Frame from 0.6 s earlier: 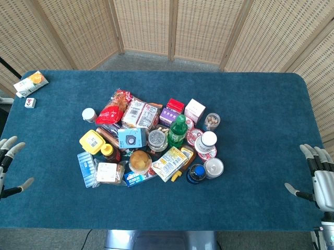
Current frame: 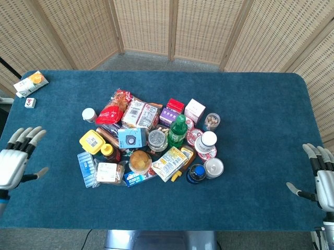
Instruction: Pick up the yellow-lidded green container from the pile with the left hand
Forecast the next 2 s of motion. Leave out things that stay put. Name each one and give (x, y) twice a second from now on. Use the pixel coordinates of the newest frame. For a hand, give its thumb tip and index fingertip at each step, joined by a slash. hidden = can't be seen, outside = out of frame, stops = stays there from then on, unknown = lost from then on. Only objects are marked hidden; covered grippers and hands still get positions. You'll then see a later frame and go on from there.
left hand: (47, 169)/(45, 131) (68, 156)/(77, 122) (82, 158)/(94, 127) (88, 157)/(100, 132) (86, 153)/(95, 128)
right hand: (288, 183)/(304, 145) (291, 182)/(309, 144) (293, 181)/(313, 143) stops

